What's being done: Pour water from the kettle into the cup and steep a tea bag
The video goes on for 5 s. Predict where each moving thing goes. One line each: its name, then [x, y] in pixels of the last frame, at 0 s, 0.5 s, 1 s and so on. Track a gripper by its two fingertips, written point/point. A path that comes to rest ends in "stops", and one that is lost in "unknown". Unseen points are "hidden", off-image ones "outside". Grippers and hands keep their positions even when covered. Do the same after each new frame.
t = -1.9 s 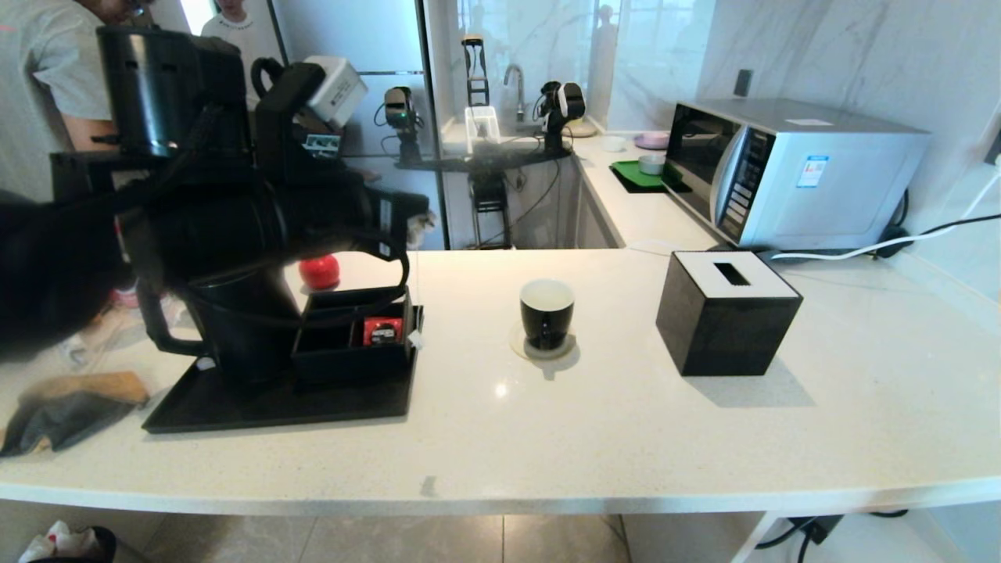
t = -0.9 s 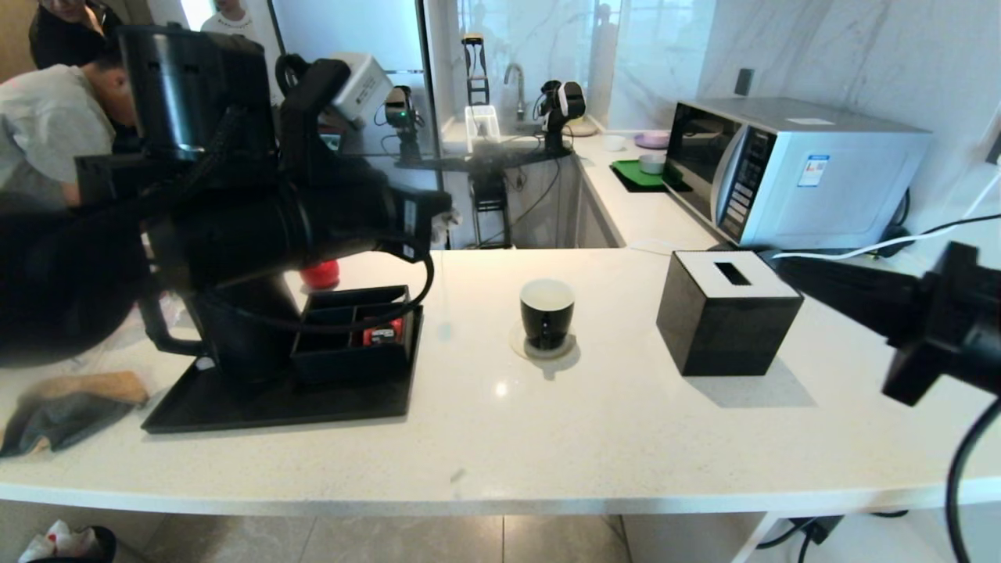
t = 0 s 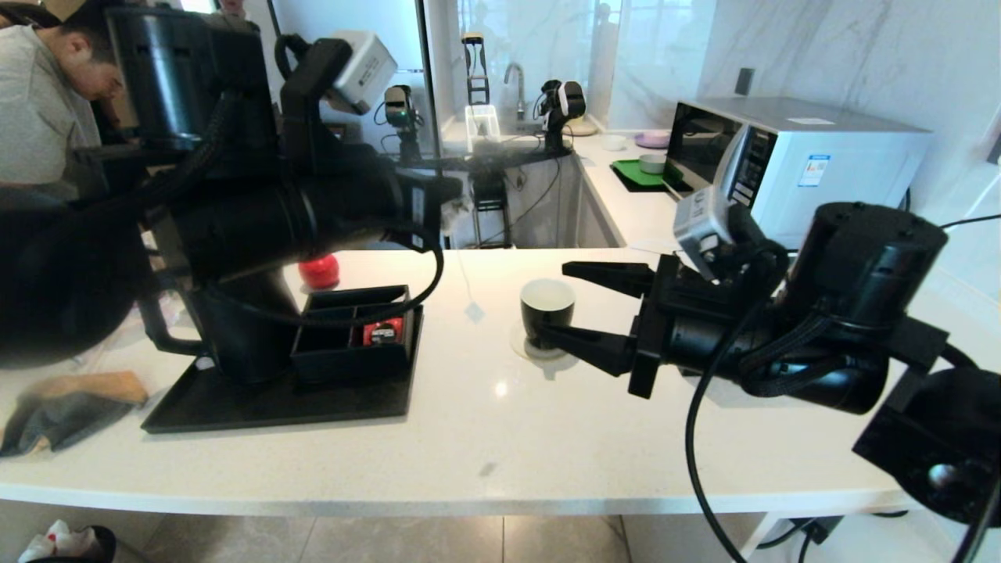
tea bag: [454, 211] [461, 205] [471, 202] [481, 199] [496, 197] [496, 197] [491, 245] [487, 294] [491, 308] [495, 310] [538, 309]
robot's left gripper: [456, 175]/[458, 176] [462, 168]/[464, 168] [475, 170]/[477, 171] [483, 160]/[485, 161] [498, 159]/[501, 160] [496, 156]/[498, 157] [500, 187]/[503, 188] [494, 258]/[496, 259] [497, 277]/[500, 278] [501, 282]/[503, 283] [469, 275]/[522, 303]
robot's right gripper: [532, 306]/[566, 251] [474, 332]/[517, 267] [437, 340]/[485, 274] [427, 347]/[475, 283] [443, 330]/[462, 305] [453, 318]/[454, 316] [465, 299]/[467, 298] [500, 257]/[502, 256] [508, 233]/[509, 232] stops

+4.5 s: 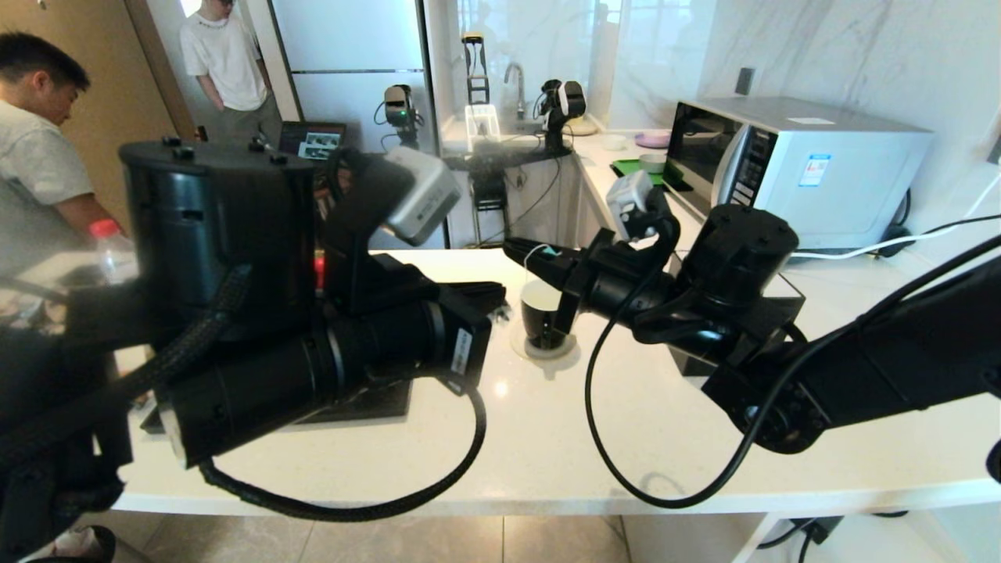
tea bag: [496, 310] [541, 309] [586, 308] [590, 318] [566, 334] [584, 327] [597, 328] [562, 343] [543, 335] [579, 308] [615, 281]
robot's left gripper: [501, 282]/[504, 283] [466, 276]/[521, 304] [413, 309]/[488, 347] [389, 331]/[437, 354] [364, 330]/[366, 331] [264, 345]/[266, 345] [53, 429]/[57, 428] outside outside outside outside
robot's right gripper: [509, 228]/[511, 227] [510, 228]/[511, 227] [526, 219]/[527, 218] [531, 216]/[532, 215] [542, 207]/[544, 206] [558, 200]/[559, 199] [563, 204]/[565, 203] [567, 205]/[568, 204] [575, 203]/[576, 202] [583, 192]/[585, 191] [566, 174]/[567, 173]

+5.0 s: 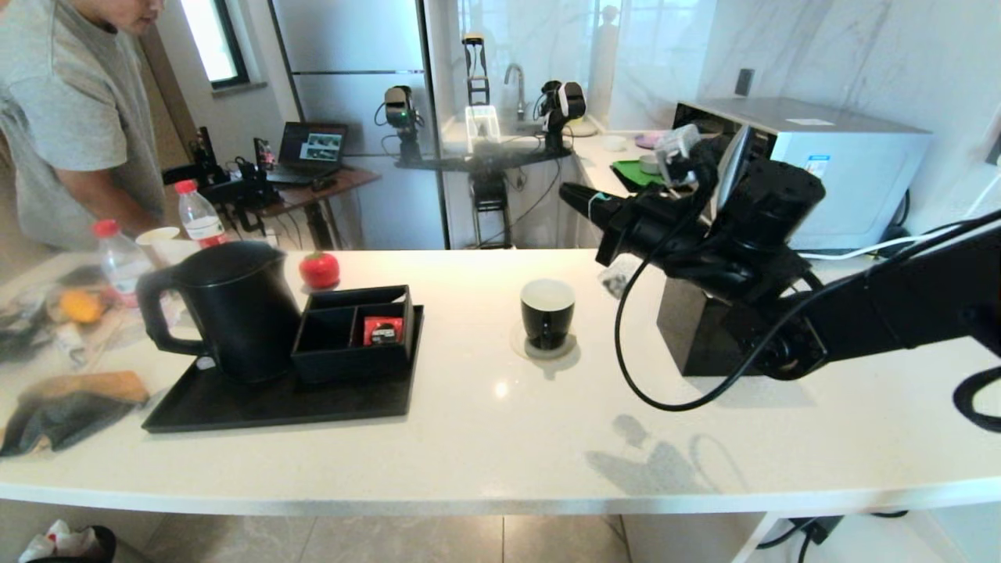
tea bag: [615, 281] [602, 290] [589, 298] [574, 301] [557, 293] [539, 286] [537, 293] [542, 307] stops
robot's right gripper: [566, 174]/[567, 173] [549, 182]/[551, 181] [548, 195]/[550, 194] [544, 202]/[545, 201] [545, 188]/[546, 188] [536, 177]/[537, 176] [532, 189]/[533, 188] [531, 226]/[532, 225] [532, 245]/[533, 244] [538, 196]/[539, 195] [537, 189]/[539, 188]

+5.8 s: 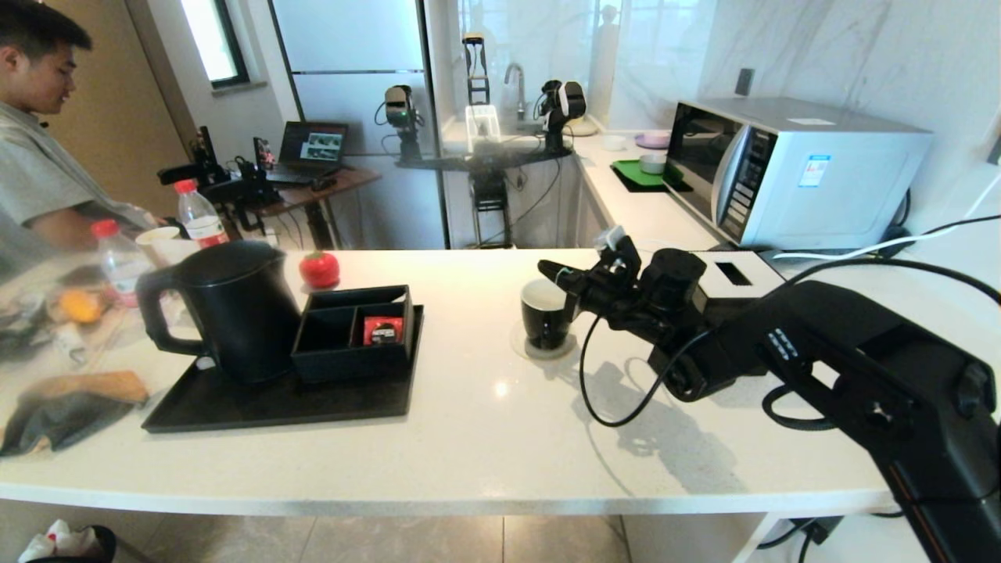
tea bag: [547, 319] [550, 293] [554, 289] [549, 310] [547, 316] [551, 298] [563, 284] [568, 285] stops
robot's right gripper: [540, 253]/[541, 252] [540, 182]/[541, 182] [540, 193]/[541, 193] [539, 258]/[539, 257] [538, 245]/[539, 244] [542, 197]/[543, 197] [559, 178]/[560, 177] [561, 184]/[562, 184] [561, 187]/[562, 186] [562, 187]/[563, 187] [577, 180]/[578, 180]

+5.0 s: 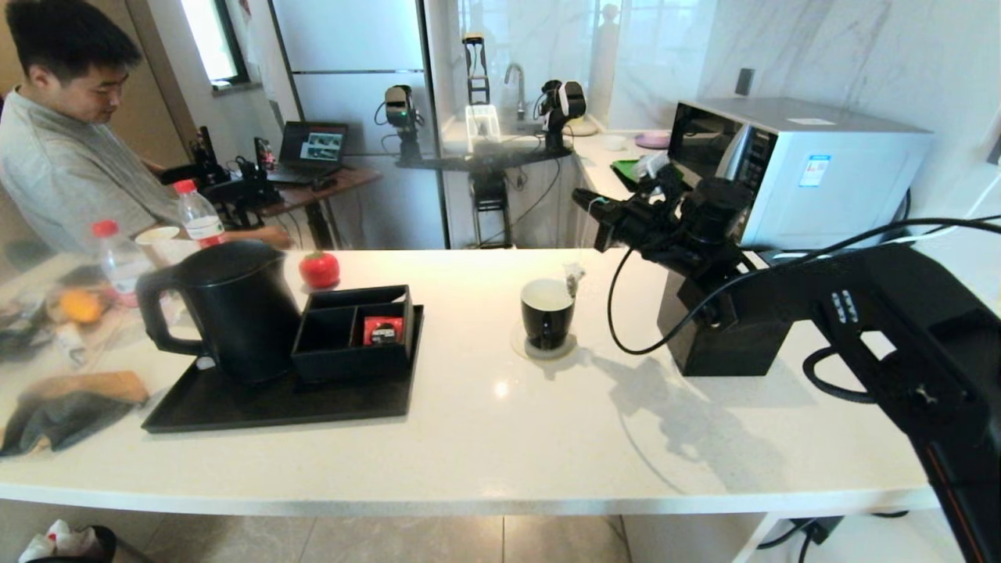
tea bag: [572, 281] [617, 255] [676, 219] [716, 213] [747, 224] [742, 250] [739, 264] [737, 275] stops
robot's right gripper: [577, 180]/[578, 180] [622, 147]/[623, 146] [690, 104]/[691, 103] [738, 91]/[739, 90] [763, 109]/[764, 109] [765, 143]/[766, 143] [768, 168]/[769, 167] [757, 188]/[758, 187] [743, 225]/[745, 224] [745, 187]/[746, 187] [748, 169]/[749, 168]

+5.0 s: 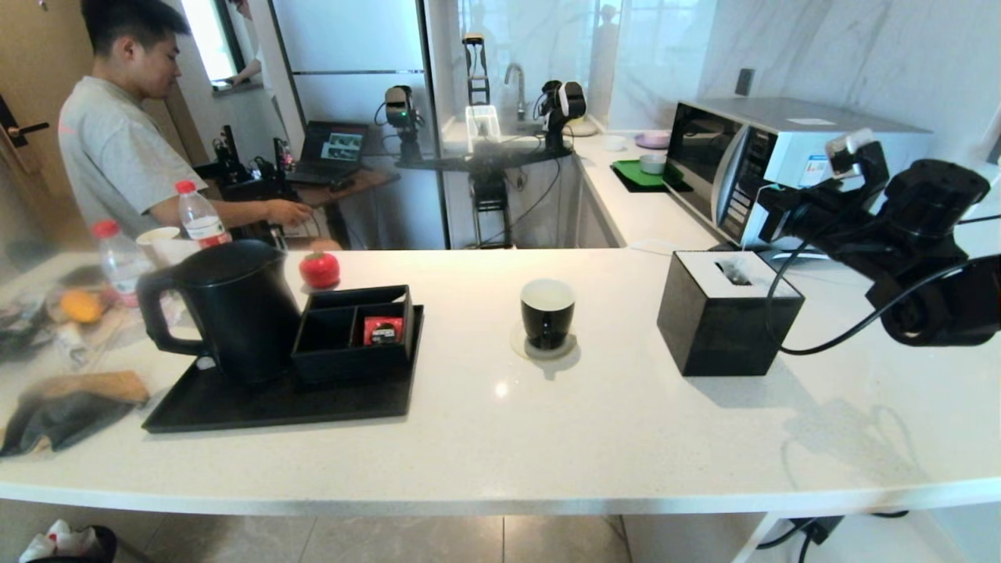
robot's right gripper: [748, 169]/[749, 168] [735, 229]/[736, 229] [732, 230]/[734, 230] [728, 233]/[746, 225] [742, 222]/[784, 204] [759, 219]/[812, 197] [777, 210]/[803, 200] [840, 177]/[842, 177] [915, 224]/[917, 224] [994, 281]/[997, 280] outside

